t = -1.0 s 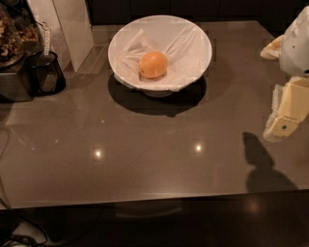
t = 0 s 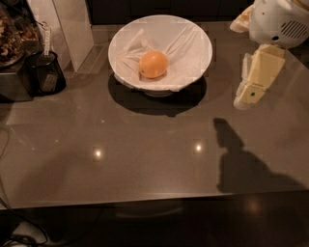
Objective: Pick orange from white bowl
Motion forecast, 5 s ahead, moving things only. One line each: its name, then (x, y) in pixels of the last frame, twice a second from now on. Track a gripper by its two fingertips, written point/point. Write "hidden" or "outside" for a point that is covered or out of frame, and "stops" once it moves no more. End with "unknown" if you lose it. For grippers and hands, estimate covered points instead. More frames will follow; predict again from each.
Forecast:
robot gripper: (240, 105)/(233, 27) (226, 92)/(218, 18) (212, 79)/(204, 9) (197, 62)/(187, 3) (189, 56)/(183, 0) (184, 56)/(180, 2) (171, 58)/(169, 9) (161, 62)/(161, 18) (159, 70)/(161, 29) (159, 70)/(160, 30) (158, 70)/(159, 32)

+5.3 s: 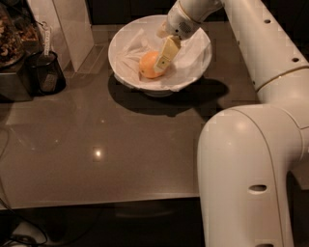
orange: (154, 65) (154, 65) (154, 65) (154, 65) (154, 65) (154, 65) (154, 65) (156, 58) (160, 53) (167, 50) (181, 49)
robot gripper: (157, 69)/(158, 34) (156, 72)/(157, 36) (154, 74)/(155, 38) (153, 77)/(155, 43) (152, 79)/(154, 46) (151, 77)/(153, 51) (151, 75)/(153, 55) (152, 69)/(155, 48) (157, 64)/(158, 41) (166, 62)/(165, 36) (181, 63)/(178, 34)

